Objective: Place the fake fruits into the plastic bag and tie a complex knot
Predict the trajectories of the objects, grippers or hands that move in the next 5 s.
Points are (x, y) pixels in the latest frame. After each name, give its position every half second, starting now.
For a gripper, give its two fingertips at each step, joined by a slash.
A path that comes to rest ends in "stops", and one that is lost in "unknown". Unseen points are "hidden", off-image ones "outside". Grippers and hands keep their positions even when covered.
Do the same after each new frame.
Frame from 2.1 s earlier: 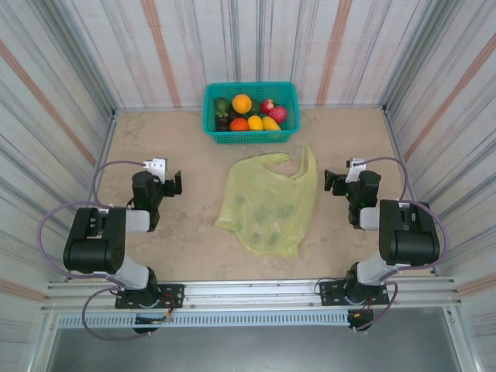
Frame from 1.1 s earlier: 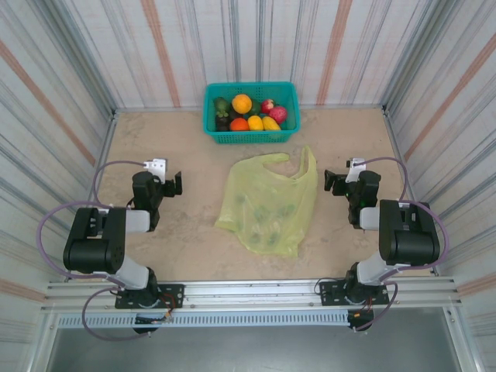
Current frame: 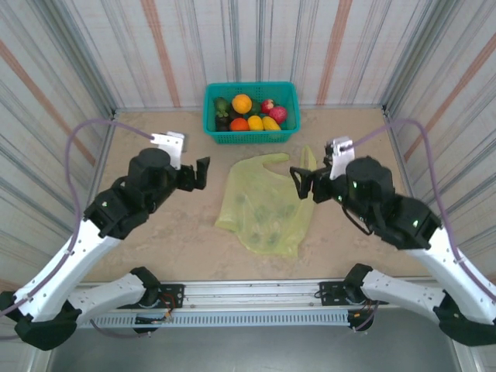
yellow plastic bag: (268, 204) (268, 204) (268, 204) (268, 197) (282, 165) (285, 156) (272, 180) (271, 188) (277, 184) (279, 180) (281, 179)
robot's left gripper: (175, 154)/(207, 160) (167, 188)/(197, 182) (179, 194)/(207, 190) (172, 191)/(200, 190) (162, 165)/(192, 163) (159, 155)/(191, 154) (196, 162)/(220, 168) (215, 180)/(236, 189) (213, 203)/(238, 218) (214, 201)/(237, 216) (206, 206)/(228, 218)
robot's right gripper: (293, 170)/(324, 161) (310, 165)/(337, 174) (303, 152)/(317, 160) (302, 146)/(303, 146) (291, 88)/(291, 88) (251, 124)/(251, 124) (270, 176)/(270, 176) (275, 171)/(275, 171) (279, 158)/(279, 158) (277, 157)/(277, 157) (278, 154)/(278, 154)

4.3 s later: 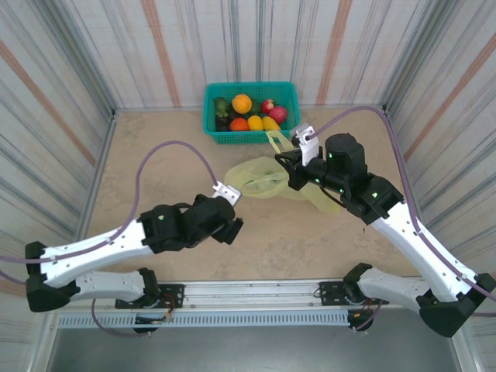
yellow plastic bag: (279, 180) (280, 179) (280, 178) (280, 177) (275, 177) (266, 182) (255, 186) (241, 196) (237, 209) (229, 211) (222, 210)
teal fruit basket: (251, 112) (251, 112) (251, 112) (251, 112) (251, 112) (251, 112) (251, 112) (251, 112) (251, 112) (251, 112) (276, 120)
light orange fruit: (242, 103) (242, 103) (242, 103) (242, 103) (242, 103) (242, 103) (242, 103) (242, 103) (242, 103) (242, 103) (268, 109)
red-orange fruit: (239, 126) (239, 126) (239, 126) (239, 126) (239, 126) (239, 126) (239, 126) (239, 126) (239, 126) (239, 126) (260, 131)
yellow lemon: (256, 124) (256, 124) (256, 124) (256, 124) (256, 124) (256, 124) (256, 124) (256, 124) (256, 124) (256, 124) (277, 132)
robot's left gripper: (214, 203)/(239, 220) (208, 204)/(229, 216) (204, 211)/(229, 223) (217, 213)/(221, 215) (224, 188)/(224, 188) (231, 199)/(231, 199) (216, 189)/(217, 189) (206, 184)/(206, 184) (189, 171)/(189, 171) (186, 169)/(186, 168) (179, 166)/(179, 166)
robot's right gripper: (277, 157)/(277, 157) (278, 156)/(279, 156) (277, 153)/(277, 153) (275, 153)/(275, 153) (284, 173)/(284, 173) (293, 211)/(298, 206) (290, 212)/(304, 201) (287, 194)/(302, 191) (294, 148)/(310, 157) (294, 125)/(306, 133) (305, 136)/(308, 139)

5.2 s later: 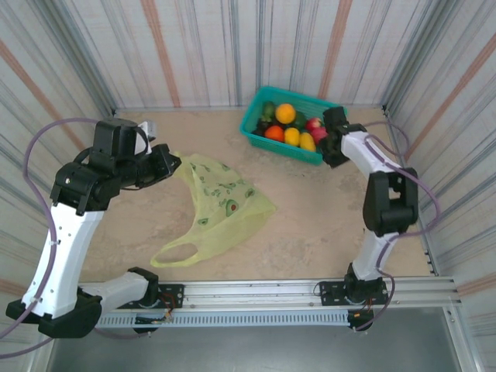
yellow plastic bag: (219, 209) (221, 203) (222, 198) (221, 198) (221, 198) (224, 197) (217, 194) (216, 186) (216, 170) (225, 126) (223, 143)
teal fruit basket: (292, 126) (363, 159) stops
light orange fruit: (285, 113) (362, 153) (365, 155) (365, 155) (365, 156) (356, 148) (314, 125) (254, 146) (211, 161) (230, 152) (233, 143)
red-orange fruit: (274, 135) (338, 163) stops
yellow lemon: (291, 137) (352, 174) stops
robot's left gripper: (179, 162)/(179, 162) (185, 158)/(185, 158) (188, 146)/(188, 146) (189, 148)/(190, 147) (190, 150)/(190, 150) (193, 149)/(193, 149) (185, 147)/(185, 147) (189, 143)/(189, 143) (192, 148)/(192, 148) (198, 150)/(198, 150) (204, 134)/(204, 134)
robot's right gripper: (328, 155)/(330, 159) (372, 194)/(380, 216) (365, 168)/(381, 183) (356, 153)/(380, 166) (355, 152)/(375, 161) (355, 150)/(370, 158) (302, 125)/(319, 128) (213, 177)/(225, 170) (210, 165)/(223, 159) (228, 157)/(243, 154) (228, 130)/(250, 128)

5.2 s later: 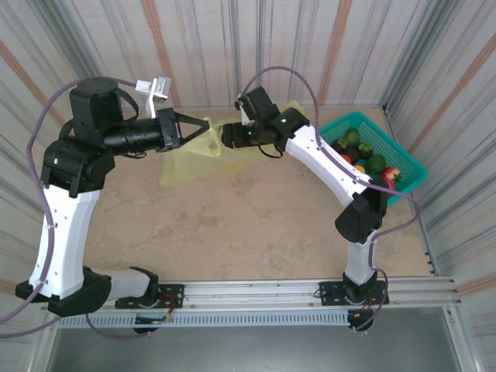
yellow plastic bag: (222, 150) (224, 159) (226, 168) (227, 172) stops
light orange fruit: (235, 139) (236, 162) (237, 184) (237, 193) stops
red-orange fruit: (340, 164) (340, 164) (340, 164) (340, 164) (340, 164) (340, 163) (339, 163) (339, 163) (326, 145) (296, 100) (250, 140)
robot's left gripper: (206, 126)/(206, 126) (202, 141)/(202, 141) (205, 137)/(205, 137) (207, 135)/(207, 135) (209, 130)/(209, 130) (209, 126)/(210, 125) (210, 125)/(210, 125) (209, 122)/(209, 122) (207, 121)/(207, 121) (205, 126)/(205, 126) (202, 125)/(203, 125)
robot's right gripper: (224, 140)/(249, 136) (251, 182)/(275, 176) (236, 163)/(252, 159) (233, 150)/(243, 149) (269, 114)/(281, 117) (334, 146)/(350, 158) (336, 151)/(349, 164) (331, 158)/(345, 171) (333, 153)/(346, 164) (290, 98)/(306, 105) (243, 142)/(258, 139)

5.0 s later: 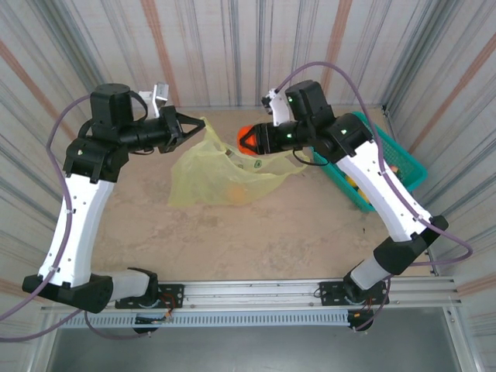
yellow plastic bag: (226, 173) (225, 173) (222, 174) (218, 175) (234, 176) (256, 176) (255, 177) (253, 176) (250, 175) (243, 178) (236, 173)
light orange fruit: (237, 193) (237, 193) (235, 197) (233, 201) (254, 203) (284, 203) (282, 208) (281, 207) (280, 207) (278, 208) (268, 209)
red-orange fruit: (250, 140) (250, 161) (234, 179) (218, 197) (234, 205) (262, 204) (260, 202) (260, 201) (260, 201) (258, 199) (251, 195)
robot's left gripper: (202, 125)/(203, 125) (201, 126)/(201, 126) (206, 120)/(206, 120) (205, 120)/(205, 120) (195, 124)/(195, 124) (195, 123)/(195, 123) (201, 120)/(201, 120) (198, 120)/(198, 120) (196, 123)/(196, 123) (194, 119)/(194, 119) (203, 110)/(203, 110)
robot's right gripper: (243, 143)/(258, 140) (241, 165)/(257, 162) (232, 160)/(247, 157) (202, 177)/(225, 172) (220, 156)/(239, 155) (238, 123)/(250, 126) (225, 123)/(236, 131) (218, 80)/(221, 97) (221, 60)/(220, 79) (269, 57)/(276, 73) (337, 142)/(354, 153)

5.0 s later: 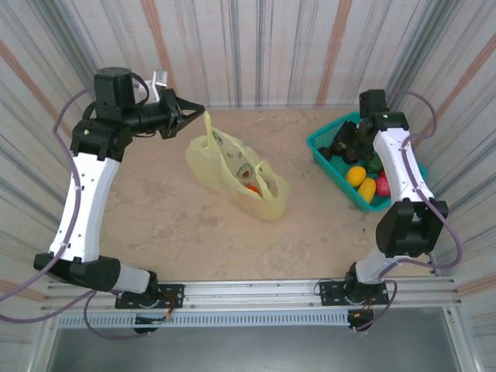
yellow lemon: (356, 176) (356, 176) (355, 176) (350, 173) (339, 134) (263, 111) (224, 144) (226, 152) (228, 165) (229, 192) (227, 193)
robot's right gripper: (337, 141)/(354, 152) (344, 164)/(364, 173) (346, 168)/(364, 177) (344, 169)/(357, 175) (334, 126)/(348, 133) (248, 108)/(259, 110) (215, 143)/(225, 144) (229, 156)/(241, 155) (214, 160)/(233, 155) (224, 155)/(242, 151) (231, 125)/(244, 126)

